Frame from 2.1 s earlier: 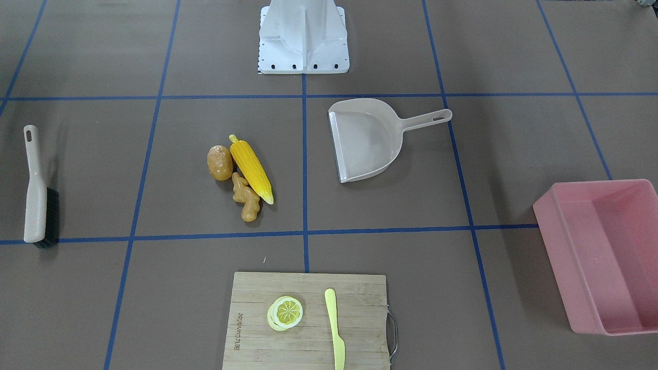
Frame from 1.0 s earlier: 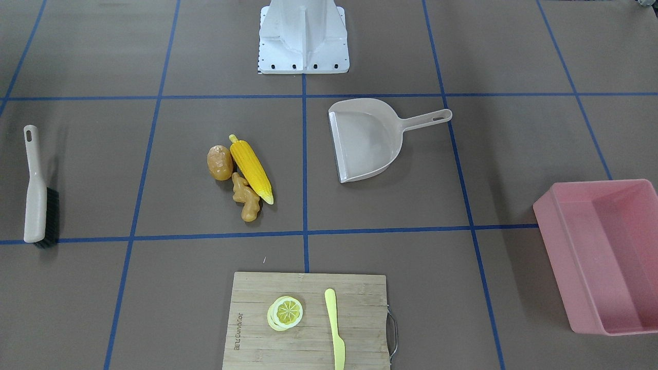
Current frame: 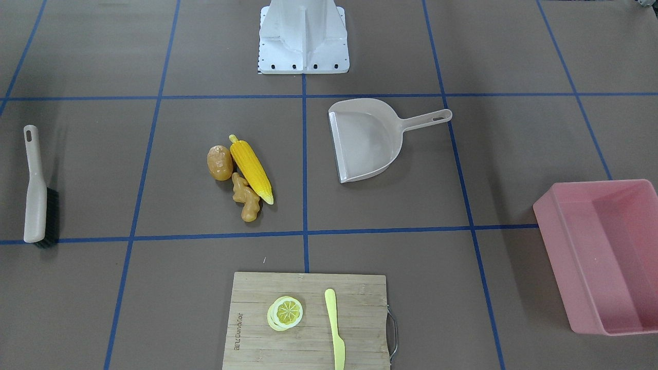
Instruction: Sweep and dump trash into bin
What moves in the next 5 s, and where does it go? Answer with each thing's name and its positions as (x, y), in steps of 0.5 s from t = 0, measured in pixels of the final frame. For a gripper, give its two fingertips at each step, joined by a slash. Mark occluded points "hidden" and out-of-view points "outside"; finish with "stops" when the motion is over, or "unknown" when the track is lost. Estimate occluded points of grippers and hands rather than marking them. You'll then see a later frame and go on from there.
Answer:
robot's left gripper: outside outside outside outside outside/(657, 133) (585, 150)/(544, 130) (520, 125)/(480, 102) (453, 110)/(423, 85) (425, 99)/(401, 73) (420, 109)/(405, 81) (419, 127)/(406, 99)
robot's right gripper: outside (60, 164)/(20, 169) (159, 147)/(120, 153) (172, 146)/(133, 152) (77, 141)/(36, 149) (49, 136)/(9, 145) (50, 145)/(11, 154) (53, 150)/(23, 157) (58, 150)/(30, 156) (60, 150)/(50, 152) (63, 157)/(52, 160)

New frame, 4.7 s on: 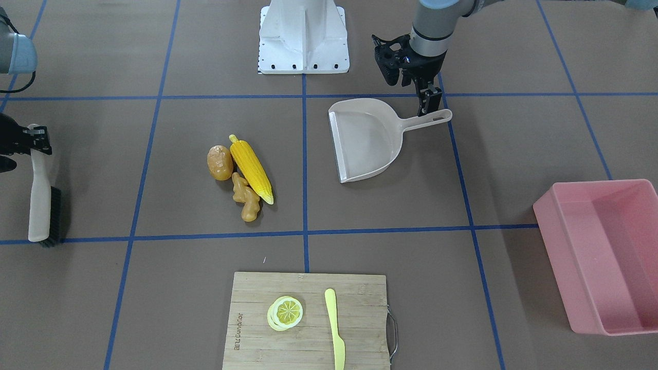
white hand brush with black bristles: (42, 195) (50, 208) (56, 215) (59, 208) (62, 202) (84, 192) (119, 178) (143, 175) (161, 178) (181, 174) (200, 170)
white dustpan: (372, 137) (372, 137) (372, 136) (371, 136) (370, 135) (365, 138) (356, 145) (342, 157) (326, 172) (315, 171) (308, 165)
robot's left gripper: (419, 118)/(405, 90) (417, 132)/(405, 104) (417, 137)/(405, 110) (420, 136)/(409, 109) (420, 132)/(413, 115) (418, 126)/(414, 116) (407, 137)/(404, 127) (393, 149)/(390, 139) (378, 162)/(374, 151) (366, 164)/(363, 153) (357, 155)/(354, 144)
robot's right gripper: (61, 150)/(51, 152) (68, 162)/(57, 165) (77, 169)/(66, 173) (69, 165)/(58, 169) (74, 144)/(63, 148) (113, 131)/(103, 136) (134, 115)/(126, 120) (142, 118)/(134, 123) (166, 124)/(159, 128) (185, 123)/(178, 128) (203, 119)/(197, 124)

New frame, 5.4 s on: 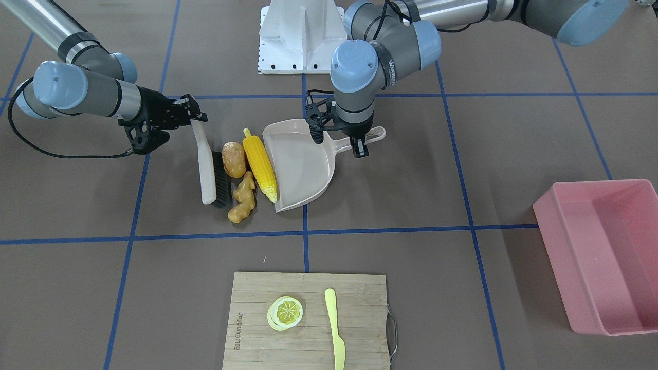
white hand brush with black bristles: (211, 170) (243, 165) (275, 161) (282, 160) (265, 160) (248, 161) (238, 179) (229, 197) (237, 199) (250, 193) (264, 183)
yellow corn cob: (260, 165) (279, 163) (297, 161) (305, 160) (303, 160) (301, 160) (302, 160) (302, 159) (305, 159) stops
brown potato: (233, 159) (270, 154) (307, 148) (324, 147) (323, 152) (322, 156) (323, 156) (324, 156) (327, 156) stops
ginger root: (243, 198) (258, 197) (272, 196) (279, 195) (277, 194) (274, 193) (274, 192) (273, 191) (275, 191) (280, 187) (287, 177)
robot's right gripper: (228, 116)/(221, 120) (264, 114)/(257, 118) (293, 109)/(285, 113) (300, 104)/(292, 108) (295, 96)/(287, 99) (259, 105)/(250, 109) (226, 140)/(218, 144) (227, 147)/(220, 152) (237, 147)/(229, 152) (249, 143)/(242, 148) (261, 136)/(254, 141)

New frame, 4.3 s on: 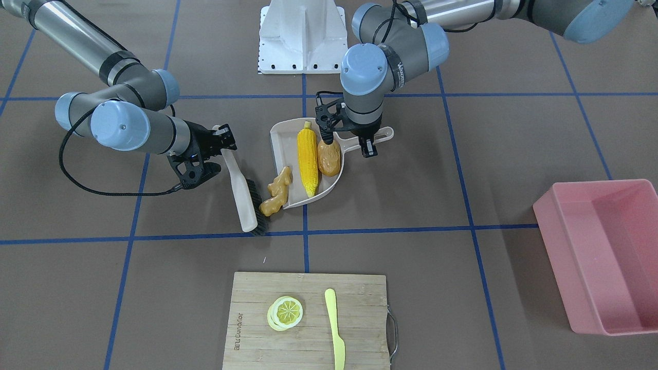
white hand brush with black bristles: (244, 197) (258, 187) (272, 177) (277, 168) (274, 159) (242, 146) (206, 133) (167, 135) (125, 160) (83, 186) (53, 202)
white dustpan: (314, 159) (315, 158) (317, 158) (315, 158) (309, 160) (302, 161) (295, 161) (307, 172) (354, 200) (401, 228) (461, 243)
yellow corn cob: (307, 159) (309, 158) (312, 158) (309, 158) (303, 160) (296, 160) (288, 160) (302, 170) (353, 198) (404, 225) (467, 239)
brown potato: (329, 156) (331, 156) (332, 155) (330, 156) (324, 157) (317, 158) (310, 158) (324, 166) (373, 187) (423, 207) (482, 217)
ginger root: (277, 191) (284, 182) (291, 172) (292, 164) (287, 158) (279, 157) (270, 156) (282, 167) (326, 194) (370, 222) (433, 241)
robot's left gripper: (365, 152)/(362, 141) (368, 149)/(365, 139) (369, 149)/(366, 139) (368, 150)/(365, 140) (359, 153)/(356, 143) (352, 155)/(349, 144) (347, 156)/(345, 145) (336, 156)/(333, 145) (334, 159)/(329, 149) (409, 187)/(399, 176) (505, 195)/(489, 186)
robot's right gripper: (243, 145)/(235, 150) (256, 139)/(249, 144) (267, 131)/(259, 136) (278, 119)/(270, 124) (275, 110)/(267, 114) (264, 98)/(256, 102) (233, 81)/(224, 84) (182, 73)/(172, 74) (113, 100)/(102, 101) (94, 139)/(83, 140) (77, 151)/(65, 152)

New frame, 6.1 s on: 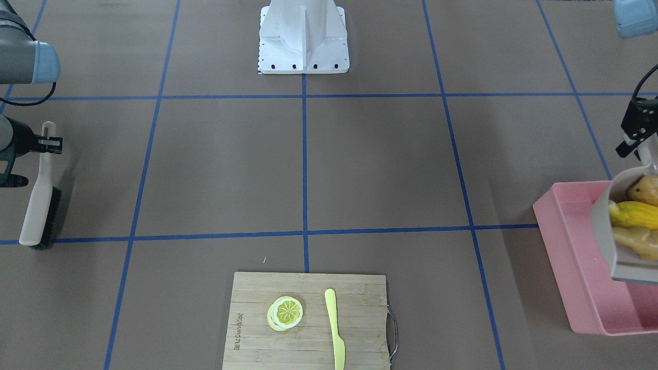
white dustpan: (648, 218) (648, 200) (649, 183) (650, 165) (635, 163) (620, 162) (627, 156) (634, 149) (643, 155) (652, 172) (657, 183)
yellow corn cob: (652, 218) (654, 201) (655, 184) (657, 167) (639, 169) (621, 171) (629, 164) (638, 157) (646, 162) (653, 178) (657, 188)
brown potato: (652, 192) (652, 175) (652, 158) (652, 141) (638, 143) (624, 145) (633, 137) (641, 129) hidden hidden hidden
ginger root: (643, 242) (644, 224) (645, 206) (647, 188) (628, 192) (609, 198) (608, 232) (608, 265) (608, 281) stops
robot's left gripper: (634, 159)/(619, 156) (657, 123)/(644, 122) (646, 105)/(634, 106) (623, 106)/(611, 107) (616, 111)/(604, 111) (615, 103)/(602, 104) (627, 90)/(613, 90) (644, 81)/(631, 81) outside/(653, 89) outside outside
robot's right gripper: (70, 149)/(59, 148) (73, 149)/(57, 148) (79, 149)/(47, 148) (53, 158)/(12, 156) outside outside outside stops

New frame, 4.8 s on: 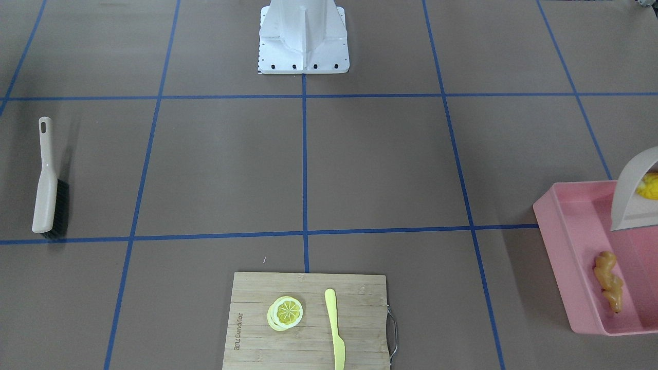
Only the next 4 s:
white dustpan: (657, 183) (657, 183) (657, 184) (657, 178) (657, 173) (656, 167) (647, 163) (638, 158) (629, 153)
yellow corn cob: (657, 188) (657, 189) (657, 190) (657, 186) (657, 182) (657, 178) (653, 174) (648, 170) (644, 165)

